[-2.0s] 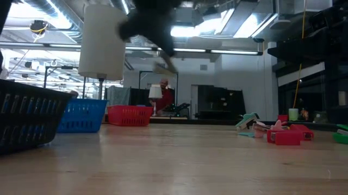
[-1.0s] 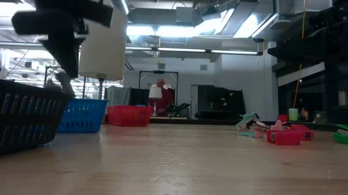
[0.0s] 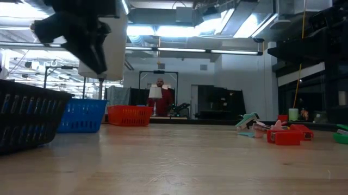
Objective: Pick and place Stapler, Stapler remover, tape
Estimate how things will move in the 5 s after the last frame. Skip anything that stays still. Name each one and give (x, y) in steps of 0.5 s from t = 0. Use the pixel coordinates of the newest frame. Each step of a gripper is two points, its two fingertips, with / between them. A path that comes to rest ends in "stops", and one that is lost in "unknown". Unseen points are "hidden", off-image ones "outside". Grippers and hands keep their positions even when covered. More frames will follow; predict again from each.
mint green staple remover: (247, 125) (247, 125) (247, 125) (247, 125) (247, 125) (247, 125) (247, 125) (245, 124) (214, 111) (182, 99) (137, 85)
robot's left gripper: (105, 71)/(100, 74) (152, 71)/(150, 75) (200, 74)/(200, 79) (235, 81)/(236, 86) (245, 97)/(245, 104) (250, 107)/(248, 116) (253, 109)/(251, 118) (251, 114)/(251, 118) (246, 115)/(246, 115) (217, 93)/(216, 93) (144, 73)/(144, 73)

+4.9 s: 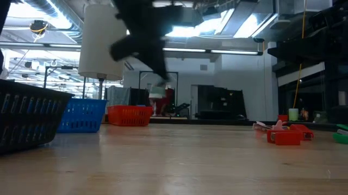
mint green staple remover: (159, 89) (110, 79) hidden hidden hidden hidden hidden hidden hidden hidden hidden
robot's left gripper: (164, 78)/(164, 78) (84, 75)/(84, 75) (68, 98)/(67, 98) (95, 79)/(90, 80) (138, 74)/(133, 75) (198, 73)/(194, 78) (242, 87)/(238, 95) (275, 102)/(276, 110) (286, 114)/(294, 118) (282, 114)/(291, 118) (279, 119)/(288, 122)

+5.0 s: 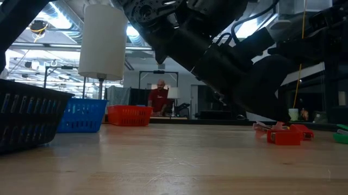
pink staple remover: (269, 129) (269, 129) (262, 120) (256, 111) (230, 99) (176, 81) (124, 82) (72, 83) (31, 84) hidden hidden
robot's left gripper: (279, 119)/(288, 122) (281, 128)/(286, 130) (285, 131)/(285, 131) (274, 118)/(275, 118) (240, 96)/(240, 96) (179, 78)/(179, 78) (114, 60)/(114, 60) (34, 66)/(34, 66) (47, 89)/(46, 89) (83, 93)/(81, 93) (157, 71)/(154, 68)

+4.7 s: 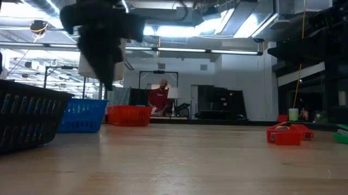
blue plastic basket: (73, 115) (73, 115) (73, 115) (73, 115) (73, 115) (73, 115) (78, 116) (151, 117) (189, 118) (196, 118) (196, 118)
robot's left gripper: (109, 91)/(106, 89) (180, 65)/(177, 63) (237, 74)/(236, 77) (174, 87)/(169, 90) (37, 56)/(31, 53) outside (13, 113)/(9, 114) (116, 114)/(115, 115) (146, 94)/(144, 95) (78, 50)/(71, 46) outside

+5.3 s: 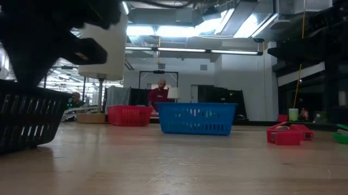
black plastic basket: (28, 116) (63, 116) (68, 116) (72, 116) stops
robot's left gripper: (24, 94)/(24, 94) (113, 102)/(113, 102) (157, 82)/(157, 82) (239, 69)/(240, 70) (292, 80)/(297, 81) (293, 98)/(304, 101) (285, 126)/(303, 134) (285, 141)/(302, 147) (286, 140)/(293, 145) (266, 127)/(269, 130) (204, 66)/(205, 68)

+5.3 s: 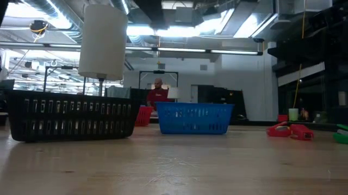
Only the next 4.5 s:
red stapler: hidden hidden (104, 75) (98, 102) (106, 112) (107, 127) stops
robot's left gripper: (162, 29)/(162, 30) (131, 39)/(131, 39) (107, 76)/(107, 74) (99, 102)/(96, 100) (112, 113)/(109, 113) (133, 92)/(135, 88) (222, 46)/(229, 39) (264, 79)/(270, 81) (236, 69)/(238, 69) (194, 20)/(195, 12)
robot's right gripper: (281, 46)/(270, 51) (281, 46)/(270, 51) (281, 46)/(270, 51) (281, 46)/(270, 51) (281, 46)/(270, 51) (281, 46)/(270, 51) (281, 46)/(270, 51) (281, 46)/(270, 51) (281, 46)/(270, 51) (296, 15)/(276, 32)

